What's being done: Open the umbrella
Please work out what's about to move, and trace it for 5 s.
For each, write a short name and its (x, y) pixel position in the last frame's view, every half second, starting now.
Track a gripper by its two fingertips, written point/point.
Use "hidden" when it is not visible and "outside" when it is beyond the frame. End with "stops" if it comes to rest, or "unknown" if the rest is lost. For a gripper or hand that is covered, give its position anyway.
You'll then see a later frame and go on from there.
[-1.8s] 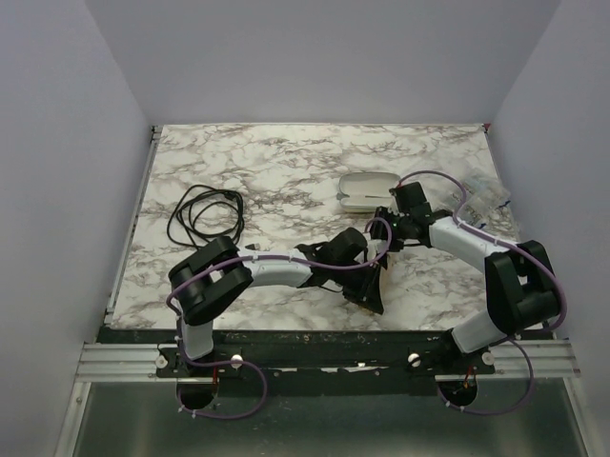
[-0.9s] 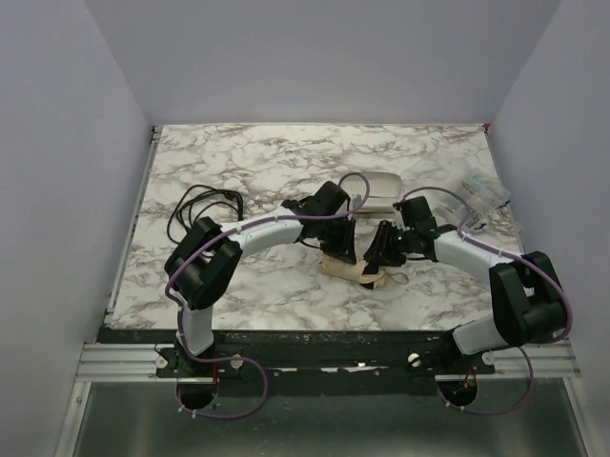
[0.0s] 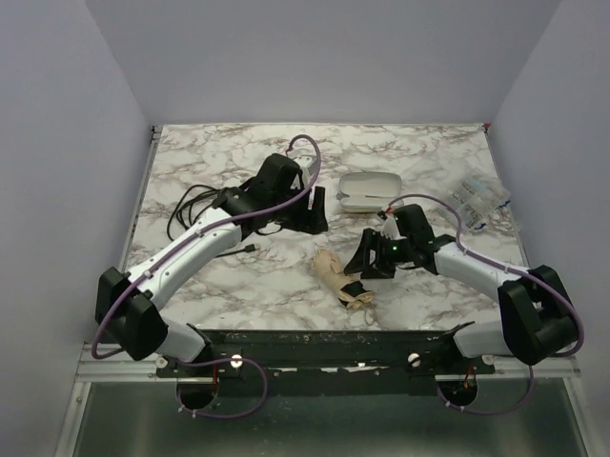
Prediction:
beige folding umbrella: (341, 280) (335, 283) (323, 284) (316, 266) (313, 260) stops
robot's left gripper: (306, 222)/(327, 228) (268, 229)/(298, 237) (264, 238)/(294, 246) (253, 232)/(284, 236) (252, 231)/(282, 234) (250, 230)/(280, 233) (247, 230)/(279, 233) (247, 231)/(278, 234) (246, 231)/(278, 234) (246, 231)/(278, 234) (244, 230)/(275, 229)
robot's right gripper: (345, 271)/(361, 276) (334, 290)/(349, 293) (331, 291)/(331, 291) (325, 277)/(327, 277) (310, 260)/(331, 263) (297, 261)/(325, 257) (304, 277)/(330, 269) (300, 279)/(332, 271) (302, 276)/(329, 272) (312, 276)/(319, 275) (320, 271)/(324, 270)

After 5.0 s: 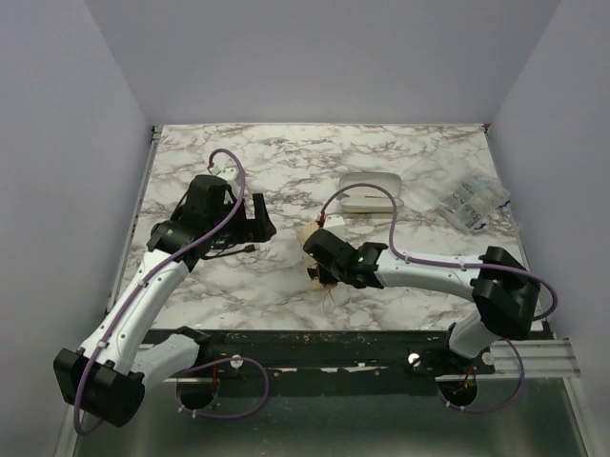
beige folding umbrella: (315, 256) (306, 234) (295, 234) (290, 237) (288, 240) (289, 252) stops
robot's left gripper: (244, 230)/(275, 229) (259, 221)/(285, 225) (263, 205)/(287, 214) (281, 215)/(294, 220) (288, 218)/(289, 219) (289, 227)/(290, 228) (288, 228)/(290, 229) (287, 229)/(289, 230) stops
robot's right gripper: (320, 271)/(324, 271) (313, 257)/(316, 256) (302, 256)/(304, 255) (297, 262)/(299, 260) (294, 266)/(297, 263) (291, 261)/(310, 244) (291, 243)/(305, 235) (298, 242)/(301, 240) (302, 242)/(303, 241) (313, 244)/(314, 244) (311, 245)/(322, 240)

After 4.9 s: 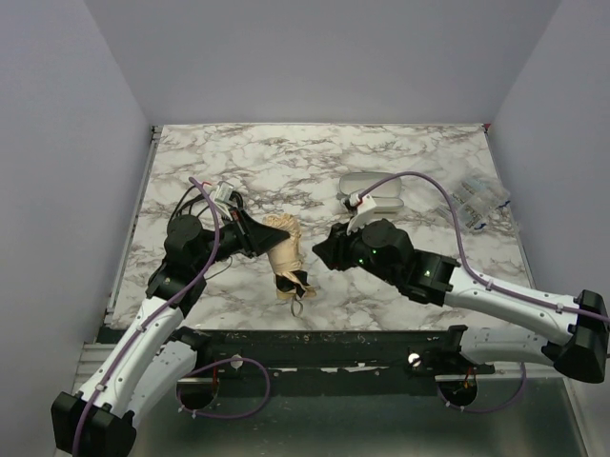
robot's right gripper: (314, 247)/(323, 242) (299, 246)/(312, 239) (293, 246)/(304, 240) (296, 245)/(300, 244) (298, 244)/(299, 243) (302, 238)/(303, 238) (300, 239)/(326, 229) (312, 223)/(338, 212) (295, 250)/(314, 236) (314, 259)/(338, 247) (312, 248)/(338, 236)

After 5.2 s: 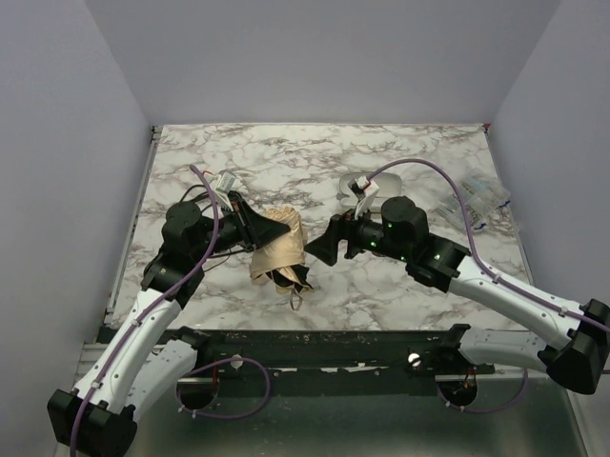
beige folding umbrella: (280, 251) (280, 251) (279, 250) (285, 240) (301, 215) (300, 205) (299, 195) (296, 195) (295, 195) (297, 188) (316, 171)
robot's left gripper: (285, 224)/(288, 225) (291, 221)/(293, 222) (292, 218)/(294, 220) (275, 209)/(293, 217) (252, 217)/(275, 231) (274, 238)/(284, 247) (283, 235)/(289, 243) (286, 231)/(291, 238) (288, 233)/(290, 236) (282, 239)/(285, 242) (282, 236)/(295, 246)
robot's right gripper: (305, 247)/(326, 232) (291, 250)/(304, 235) (295, 243)/(295, 242) (298, 238)/(298, 237) (314, 214)/(315, 214) (318, 197)/(319, 197) (315, 195)/(315, 195) (311, 200)/(312, 199) (312, 197)/(312, 197) (322, 183)/(322, 183) (332, 168)/(332, 168)

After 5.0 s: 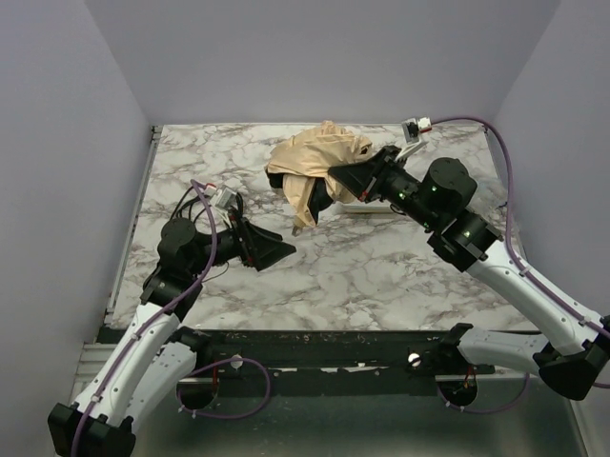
beige folding umbrella: (316, 171) (310, 172) (309, 174) (314, 163) (322, 153) (311, 166) (304, 164) (292, 168) (292, 166) (299, 153) (298, 154)
robot's left gripper: (282, 236)/(295, 246) (287, 226)/(300, 235) (301, 222)/(309, 226) (299, 233)/(305, 237) (282, 249)/(297, 256) (287, 228)/(305, 233) (313, 255)/(320, 258) (315, 262)/(316, 263) (320, 252)/(320, 251) (327, 239)/(328, 239) (326, 242)/(327, 241)
robot's right gripper: (332, 168)/(332, 168) (329, 170)/(330, 170) (326, 173)/(327, 172) (334, 156)/(335, 156) (340, 145)/(341, 145) (329, 158)/(330, 158) (325, 152)/(326, 152) (313, 149)/(320, 149) (315, 157)/(343, 157) (321, 177)/(334, 180) (302, 173)/(312, 176)

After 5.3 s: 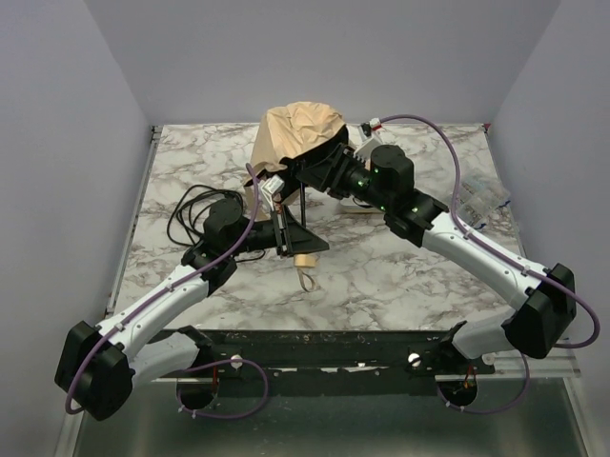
beige folding umbrella: (298, 154) (307, 158) (306, 155) (306, 153) (306, 152) (305, 144) (302, 131) (295, 120) (292, 106) (307, 87) (325, 79)
robot's left gripper: (328, 244)/(329, 244) (334, 254)/(334, 254) (335, 253)/(336, 253) (338, 244)/(339, 244) (339, 244)/(339, 243) (339, 245)/(340, 245) (343, 246)/(344, 246) (355, 238)/(356, 238) (361, 231)/(362, 231) (360, 213)/(361, 213) (356, 232)/(357, 232)
robot's right gripper: (299, 173)/(308, 177) (300, 172)/(306, 175) (301, 172)/(308, 175) (303, 171)/(314, 175) (311, 169)/(317, 171) (312, 161)/(318, 164) (309, 147)/(314, 149) (313, 131)/(319, 134) (319, 114)/(325, 115) (320, 87)/(327, 89) (350, 65)/(357, 68)

